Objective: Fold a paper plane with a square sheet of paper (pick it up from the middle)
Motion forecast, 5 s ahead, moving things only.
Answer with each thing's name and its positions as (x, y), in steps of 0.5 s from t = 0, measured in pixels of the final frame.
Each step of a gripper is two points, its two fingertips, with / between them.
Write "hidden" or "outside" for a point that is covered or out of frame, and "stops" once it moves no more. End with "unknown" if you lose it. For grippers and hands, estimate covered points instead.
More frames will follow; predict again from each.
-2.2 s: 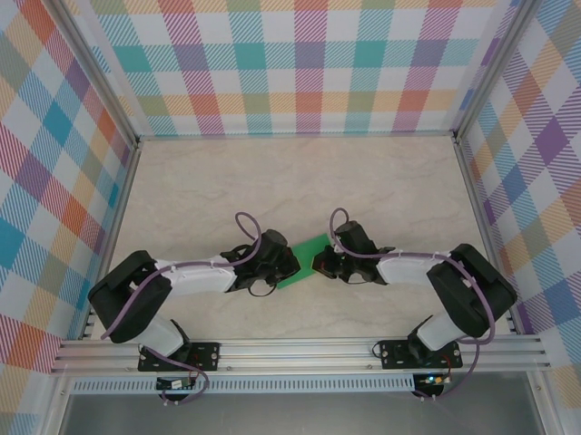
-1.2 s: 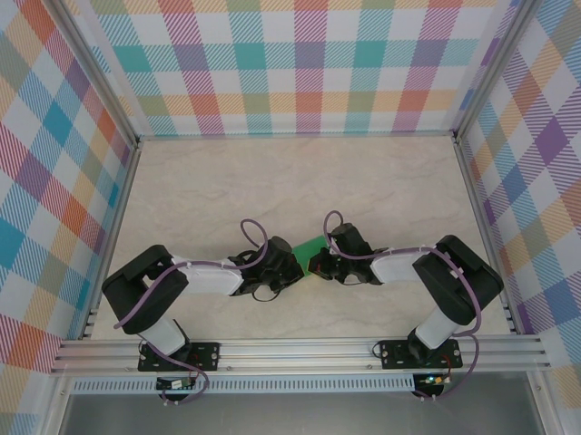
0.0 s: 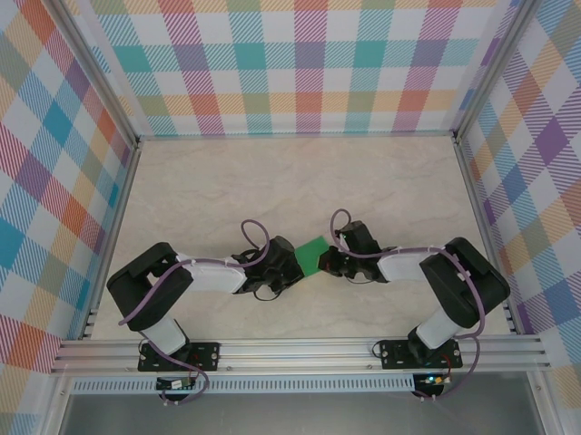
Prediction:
robot's left gripper: (301, 276)/(301, 276) (300, 276)/(300, 276) (302, 272)/(302, 272) (302, 270)/(302, 270) (299, 269)/(299, 269) (296, 262)/(296, 262) (301, 263)/(301, 263) (298, 265)/(298, 265) (287, 268)/(287, 268) (271, 272)/(271, 272) (249, 254)/(252, 252)
robot's right gripper: (319, 264)/(319, 264) (350, 255)/(350, 255) (338, 244)/(339, 244) (317, 256)/(317, 256) (313, 260)/(313, 260) (313, 261)/(313, 261) (312, 261)/(312, 261) (313, 261)/(313, 261) (313, 261)/(313, 261) (313, 261)/(313, 261) (320, 258)/(321, 259)

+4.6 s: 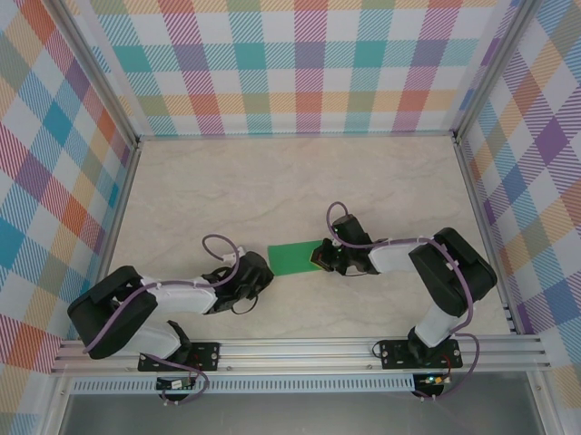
folded green paper: (302, 256) (308, 258) (309, 259) (313, 261) (320, 263) (314, 260) (303, 256) stops
robot's left gripper: (267, 272)/(267, 272) (241, 245)/(249, 240) (215, 251)/(237, 238) (212, 254)/(240, 239) (224, 252)/(250, 238) (233, 255)/(258, 241) (259, 272)/(275, 261) (281, 277)/(290, 269) (285, 282)/(291, 277) stops
robot's right gripper: (314, 261)/(314, 261) (313, 249)/(317, 251) (278, 250)/(284, 252) (290, 274)/(298, 273) (316, 246)/(334, 249) (322, 244)/(338, 248) (295, 230)/(307, 232) (298, 238)/(308, 241) (302, 242)/(311, 246) stops

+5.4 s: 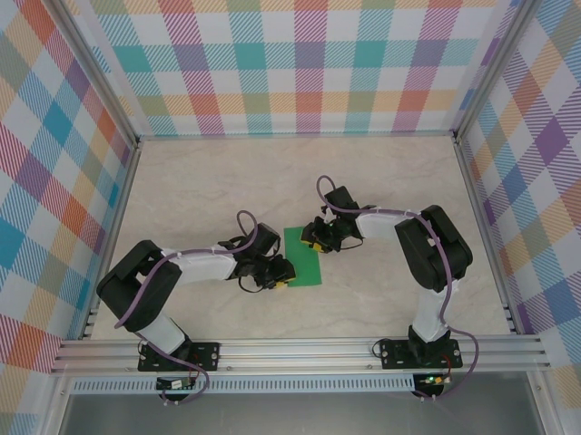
robot's left gripper: (287, 281)/(294, 278) (293, 274)/(300, 270) (297, 275)/(306, 270) (301, 273)/(306, 270) (307, 267)/(314, 263) (308, 265)/(313, 263) (308, 264)/(310, 263) stops
robot's right gripper: (304, 241)/(311, 246) (304, 241)/(311, 246) (304, 241)/(311, 246) (304, 241)/(311, 246) (304, 240)/(311, 246) (318, 240)/(326, 246) (311, 256)/(318, 259) stops

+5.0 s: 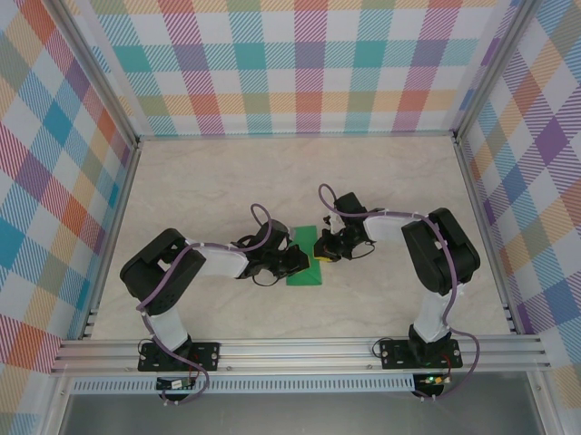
robot's left gripper: (308, 267)/(309, 266) (307, 269)/(308, 268) (307, 268)/(308, 268) (307, 267)/(308, 266) (301, 261)/(302, 261) (280, 253)/(281, 252) (287, 249)/(288, 249) (299, 262)/(300, 262) (303, 261)/(303, 261) (297, 251)/(297, 251) (302, 259)/(302, 259)

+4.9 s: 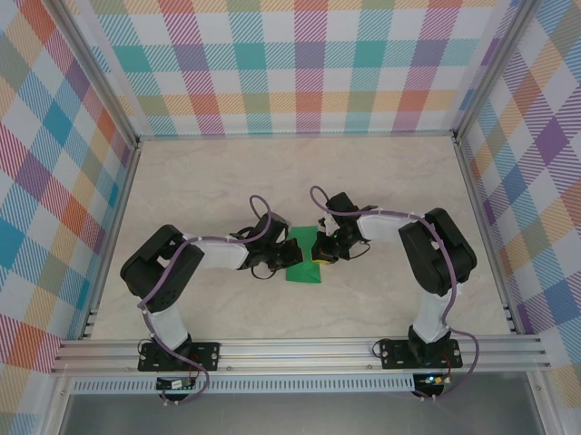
robot's left gripper: (302, 259)/(302, 259) (301, 260)/(301, 260) (301, 260)/(301, 260) (301, 260)/(301, 260) (301, 260)/(301, 260) (300, 260)/(300, 260) (300, 260)/(300, 260) (300, 260)/(300, 260) (300, 259)/(300, 259) (300, 266)/(300, 266) (307, 272)/(307, 272)
robot's right gripper: (314, 262)/(315, 262) (315, 263)/(316, 263) (305, 272)/(307, 272) (312, 277)/(313, 277) (312, 278)/(313, 278) (314, 279)/(315, 279) (317, 283)/(318, 283) (325, 287)/(326, 287) (315, 278)/(315, 278) stops

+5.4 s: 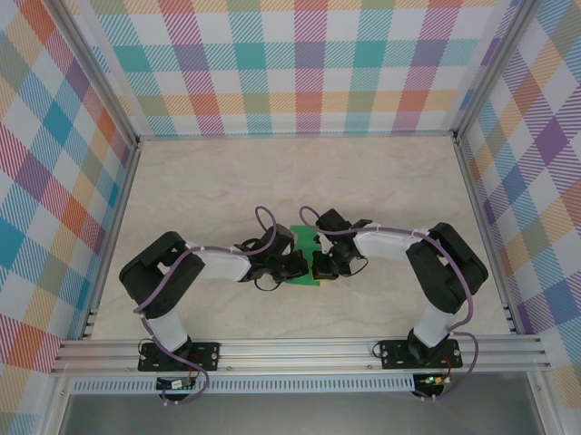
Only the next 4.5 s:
robot's left gripper: (307, 271)/(307, 271) (310, 267)/(310, 267) (308, 268)/(308, 268) (298, 260)/(298, 260) (275, 243)/(275, 243) (265, 238)/(277, 232) (275, 255)/(291, 244) (289, 265)/(306, 253) (301, 260)/(308, 255) (306, 255)/(307, 255)
robot's right gripper: (316, 279)/(316, 279) (316, 280)/(316, 280) (316, 280)/(316, 280) (317, 280)/(317, 280) (316, 280)/(317, 280) (313, 249)/(325, 251) (311, 255)/(316, 256) (316, 253)/(317, 253) (318, 253)/(320, 254) (319, 233)/(337, 237)

